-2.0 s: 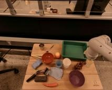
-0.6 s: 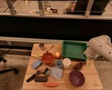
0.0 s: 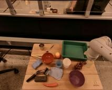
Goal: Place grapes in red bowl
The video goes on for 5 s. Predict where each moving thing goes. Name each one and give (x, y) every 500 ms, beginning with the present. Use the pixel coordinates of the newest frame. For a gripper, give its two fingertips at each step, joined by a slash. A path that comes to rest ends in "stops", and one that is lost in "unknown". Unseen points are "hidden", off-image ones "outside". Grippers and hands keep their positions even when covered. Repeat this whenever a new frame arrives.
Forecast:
robot gripper: (84, 53)/(88, 67) (84, 54)/(89, 68) (83, 55)/(89, 69) (82, 56)/(88, 69) (81, 57)/(88, 70) (79, 59)/(87, 71) (77, 60)/(86, 71) (76, 61)/(86, 72) (76, 61)/(85, 72) (75, 62)/(84, 73) (74, 63)/(82, 72)

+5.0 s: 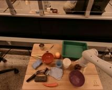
bunch of purple grapes: (80, 65) (80, 65) (80, 65) (81, 65) (81, 65) (81, 65) (82, 64) (82, 64) (83, 64) stops
robot gripper: (74, 63)/(82, 72) (76, 65)/(80, 70) (76, 65)/(81, 69) (77, 66)/(81, 69) (77, 65)/(81, 68) (77, 65)/(82, 68) (78, 64)/(82, 67) (78, 63)/(82, 66) (79, 62)/(82, 65) (80, 62)/(83, 65) (80, 62)/(83, 65)

